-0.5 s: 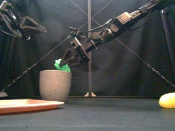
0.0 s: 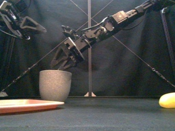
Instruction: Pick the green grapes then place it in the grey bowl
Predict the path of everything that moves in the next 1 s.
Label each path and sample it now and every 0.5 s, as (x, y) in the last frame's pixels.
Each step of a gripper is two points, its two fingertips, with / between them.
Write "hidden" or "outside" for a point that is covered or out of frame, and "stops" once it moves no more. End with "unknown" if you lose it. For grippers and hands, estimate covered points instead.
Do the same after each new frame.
right gripper: (51, 68)/(58, 70) (73, 46)/(77, 52) (90, 34)/(90, 42)

